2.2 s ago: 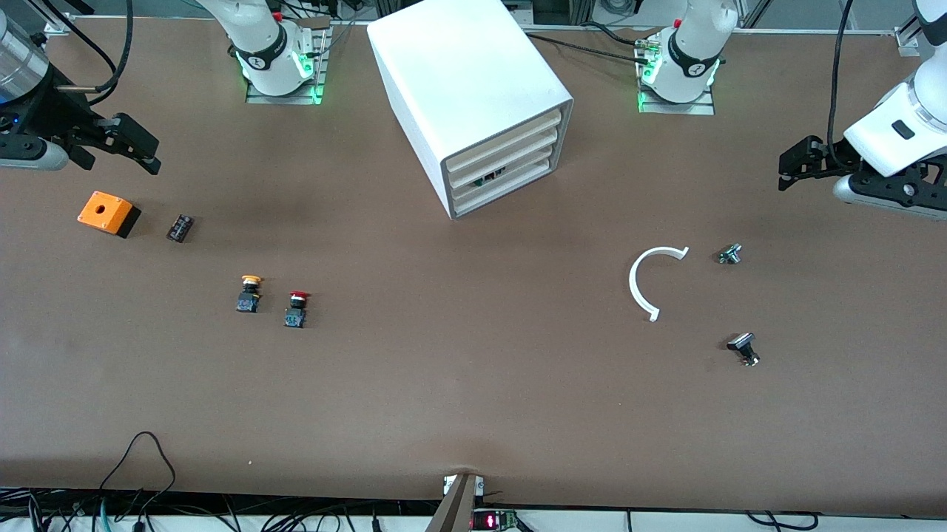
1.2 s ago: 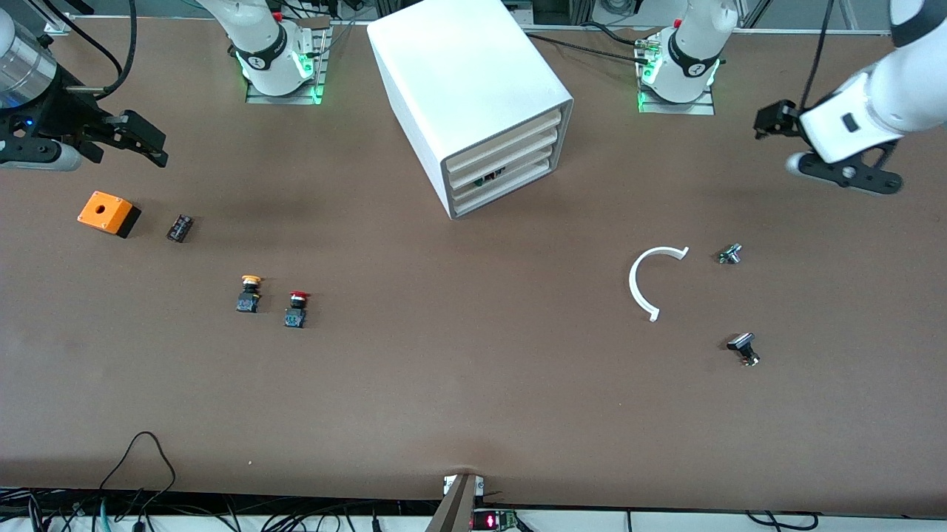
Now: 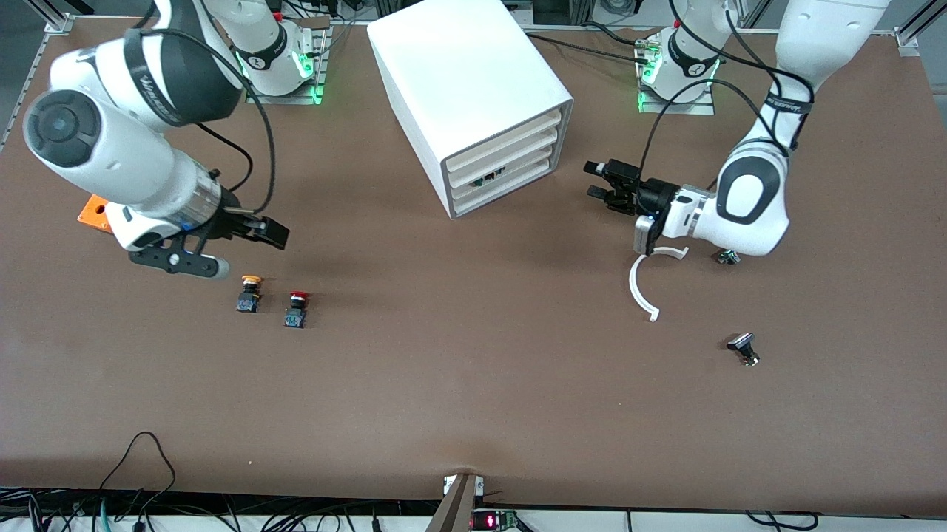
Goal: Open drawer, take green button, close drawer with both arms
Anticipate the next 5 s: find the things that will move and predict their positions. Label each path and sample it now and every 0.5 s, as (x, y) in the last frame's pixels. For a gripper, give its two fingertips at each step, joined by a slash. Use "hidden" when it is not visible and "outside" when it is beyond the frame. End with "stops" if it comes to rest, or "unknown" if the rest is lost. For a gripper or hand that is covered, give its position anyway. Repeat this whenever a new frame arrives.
green push button: (490, 177) (490, 177) (490, 177) (490, 177) (491, 179) (504, 199) (515, 220) stops
white drawer: (484, 154) (484, 154) (484, 154) (484, 154) (485, 154) (497, 170) (510, 188) stops
robot's left gripper: (584, 168)/(587, 190) (556, 168)/(559, 187) (543, 164)/(545, 181) (526, 161)/(527, 174) (523, 161)/(523, 164) (539, 192)/(540, 195) (553, 213)/(555, 218) (587, 217)/(603, 231) (629, 216)/(669, 218) (656, 217)/(703, 212) (670, 230)/(718, 223)
robot's right gripper: (234, 236)/(282, 245) (278, 257)/(324, 269) (315, 265)/(359, 279) (348, 257)/(391, 275) (375, 250)/(417, 270) (395, 255)/(438, 273) (438, 252)/(479, 269) (479, 225)/(518, 244) (483, 210)/(516, 234) (500, 203)/(531, 227) (508, 202)/(538, 225)

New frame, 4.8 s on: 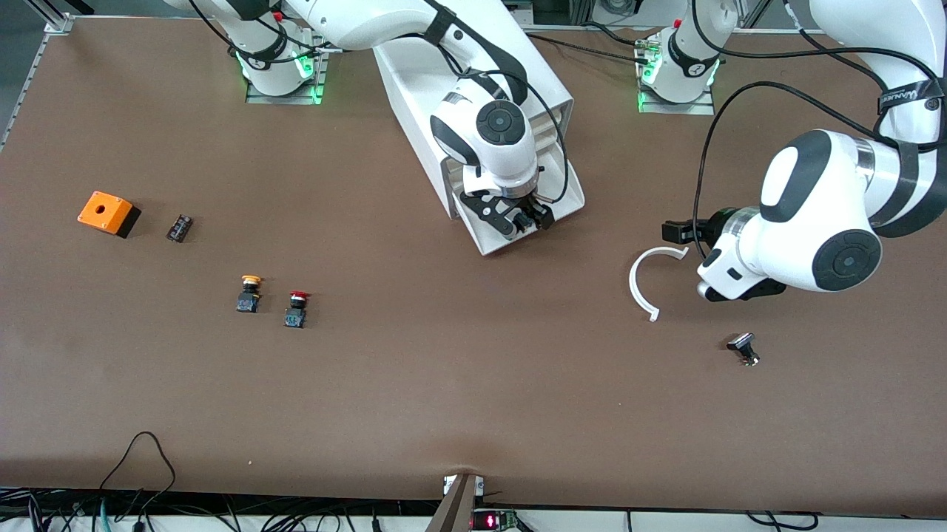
green push button: (518, 225) (518, 225) (515, 224) (496, 246) hidden hidden (339, 306) stops
white drawer: (513, 192) (513, 192) (513, 192) (513, 192) (513, 192) (513, 192) (511, 189) (494, 165) (484, 154) stops
robot's left gripper: (668, 226)/(715, 220) (670, 230)/(717, 224) (674, 232)/(722, 226) (654, 236)/(699, 224) (598, 264)/(636, 252) (552, 251)/(585, 238) (536, 232)/(570, 220) (515, 210)/(549, 197) (502, 190)/(536, 178) (502, 189)/(536, 177) (575, 217)/(619, 211)
robot's right gripper: (508, 201)/(539, 224) (509, 206)/(535, 224) (515, 210)/(528, 220) (510, 224)/(526, 233) (435, 259)/(454, 264) (373, 284)/(391, 285) (324, 302)/(341, 301) (318, 300)/(344, 299) (281, 308)/(325, 306) (222, 294)/(273, 291) (149, 249)/(205, 250)

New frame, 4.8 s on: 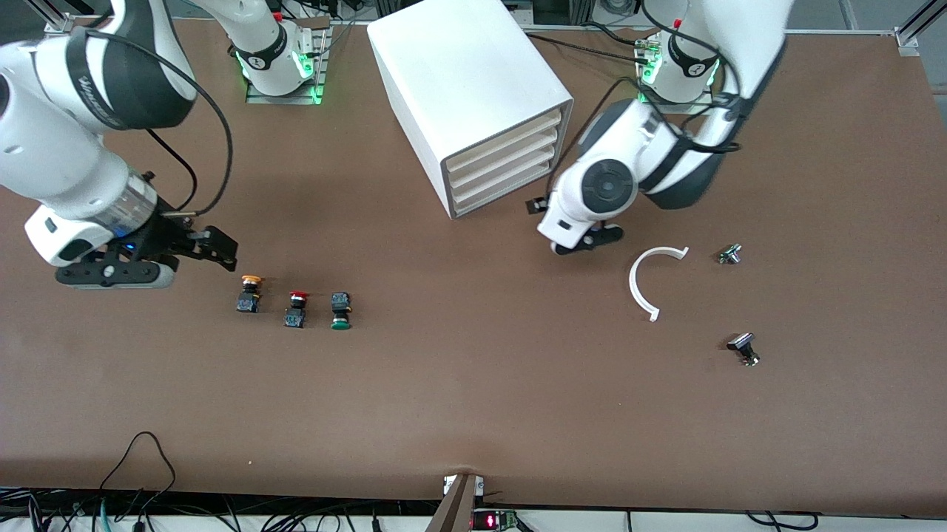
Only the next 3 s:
robot's left gripper: (540, 205)/(580, 194) (666, 237)/(716, 246) (743, 215)/(800, 229) (775, 199)/(834, 207) (791, 185)/(852, 191) stops
robot's right gripper: (176, 266)/(229, 266) (125, 209)/(184, 212) (92, 157)/(153, 163) (102, 156)/(162, 162) (110, 158)/(168, 163) (104, 158)/(161, 163) (98, 160)/(156, 163)

